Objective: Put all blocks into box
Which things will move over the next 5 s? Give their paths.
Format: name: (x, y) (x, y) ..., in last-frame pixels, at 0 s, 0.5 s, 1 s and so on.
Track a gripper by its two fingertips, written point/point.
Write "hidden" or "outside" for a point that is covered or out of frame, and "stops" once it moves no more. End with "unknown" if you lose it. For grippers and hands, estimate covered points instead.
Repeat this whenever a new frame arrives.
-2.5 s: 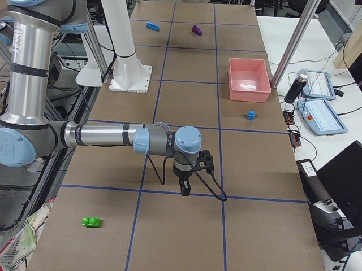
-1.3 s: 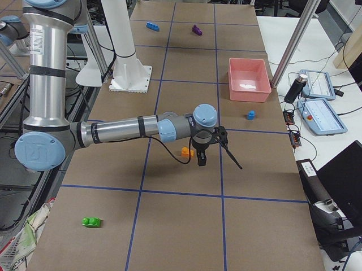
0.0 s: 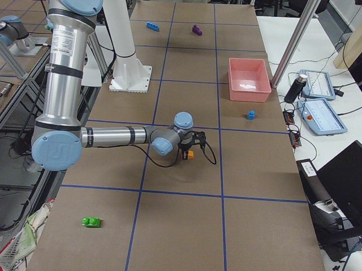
orange block: (188, 154) (209, 130) (231, 107) (249, 87) (252, 82) (251, 85) (248, 90) hidden hidden hidden hidden
purple block: (197, 30) (197, 30) (197, 30) (197, 30) (197, 30) (197, 30) (197, 30) (197, 30) (197, 30) (199, 30) (207, 30)
robot's left gripper: outside outside outside outside/(197, 1) outside/(198, 1) outside/(203, 1) (213, 5)/(206, 9) (204, 19)/(196, 22) (199, 26)/(191, 29) (197, 30)/(194, 31) (199, 29)/(197, 30)
robot's right gripper: (186, 151)/(186, 160) (192, 145)/(193, 150) (223, 114)/(224, 119) (249, 83)/(249, 88) (253, 75)/(253, 79) (252, 71)/(252, 81) (253, 74)/(253, 85) (243, 90)/(245, 103) (236, 101)/(238, 114) stops

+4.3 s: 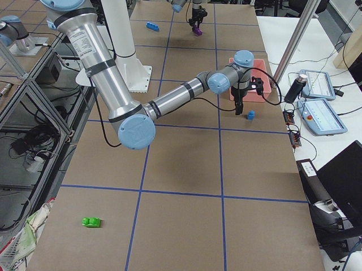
purple block: (197, 30) (205, 30) (213, 30) (231, 36) (240, 49) (241, 61) (239, 66) (237, 72) (236, 73) (236, 73) hidden
robot's left gripper: (198, 29)/(193, 31) (197, 30)/(195, 31) (208, 29)/(207, 31) (228, 35)/(228, 37) (238, 50)/(238, 53) (237, 61)/(237, 64) (237, 61)/(237, 64) stops
robot's right gripper: (236, 101)/(238, 114) (236, 102)/(238, 115) (237, 105)/(238, 118) (238, 109)/(239, 122) (239, 109)/(241, 122) (239, 109)/(241, 122) (238, 109)/(240, 121) (238, 109)/(240, 122) (247, 109)/(250, 121) (254, 104)/(256, 115) (252, 108)/(253, 118)

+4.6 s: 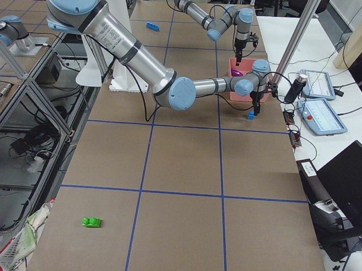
small blue block: (251, 115) (256, 109) (262, 102) (267, 96) (258, 86) (247, 75) (239, 80) (238, 81) stops
robot's left gripper: (237, 58)/(237, 66) (236, 59)/(236, 67) (236, 60)/(236, 67) (237, 58)/(236, 65) (243, 42)/(240, 48) (244, 37)/(241, 42) (244, 37)/(241, 43) (243, 37)/(240, 42) (226, 30)/(223, 35) (204, 22)/(201, 27) (184, 25)/(179, 29)
robot's right gripper: (254, 105)/(255, 115) (251, 109)/(252, 118) (251, 113)/(252, 117) (266, 96)/(266, 100) (261, 73)/(261, 77) (247, 73)/(247, 76) (242, 74)/(242, 78) (244, 71)/(244, 78) (245, 65)/(244, 74) (230, 82)/(231, 93) (200, 109)/(202, 123)

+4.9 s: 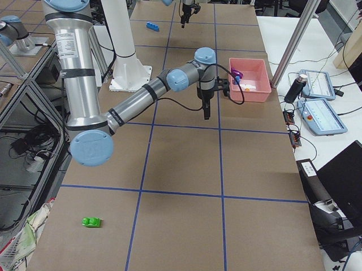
long blue block: (153, 26) (153, 26) (153, 26) (153, 26) (153, 26) (153, 26) (164, 28) (175, 31) (194, 37) (217, 45) (236, 50)
robot's left gripper: (188, 25)/(183, 29) (172, 23)/(167, 27) (164, 23)/(158, 27) (159, 25)/(153, 29) (158, 26)/(152, 30) (156, 29)/(153, 30) (158, 28)/(156, 30) (175, 31)/(173, 32) (198, 37)/(197, 39) (223, 46)/(221, 48) (241, 50)/(239, 53)
robot's right gripper: (206, 105)/(208, 118) (189, 116)/(190, 130) (184, 120)/(185, 134) (183, 120)/(184, 134) (183, 120)/(184, 134) (183, 119)/(184, 134) (185, 120)/(186, 134) (194, 120)/(196, 133) (200, 120)/(203, 133) stops

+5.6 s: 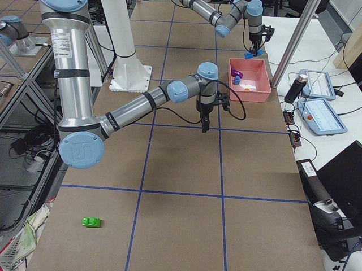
long blue block: (253, 54) (251, 65) (250, 73) stops
green block: (92, 222) (92, 222) (92, 222) (92, 222) (92, 222) (92, 222) (92, 222) (92, 223) (93, 223) (95, 223) (124, 211)
robot's left gripper: (257, 53)/(255, 57) (255, 59)/(251, 65) (256, 56)/(249, 65) (253, 43)/(247, 50) (249, 30)/(243, 35) (249, 19)/(242, 24) (245, 18)/(238, 22) stops
robot's right gripper: (202, 118)/(204, 132) (203, 117)/(205, 131) (203, 119)/(205, 133) (190, 134)/(192, 149) (159, 162)/(160, 180) (123, 186)/(121, 206) (104, 205)/(100, 226) (94, 212)/(89, 233) (93, 216)/(88, 231) (94, 218)/(92, 228) (99, 218)/(98, 225)

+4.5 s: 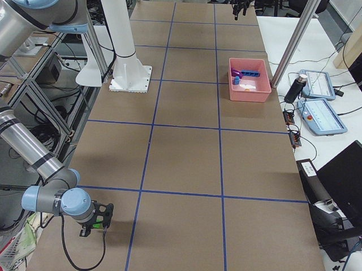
green block: (94, 224) (123, 211) (152, 199) (180, 187) (203, 155) (226, 122) (249, 89) (249, 81) (245, 77) (242, 80) (239, 88)
robot's right gripper: (94, 218)/(91, 228) (99, 218)/(97, 225) (122, 207)/(122, 214) (181, 184)/(182, 190) (228, 145)/(230, 150) (248, 111)/(250, 115) (255, 83)/(255, 86) (254, 72)/(253, 75) (248, 72)/(245, 75) (246, 75)/(242, 77) (248, 71)/(240, 76)

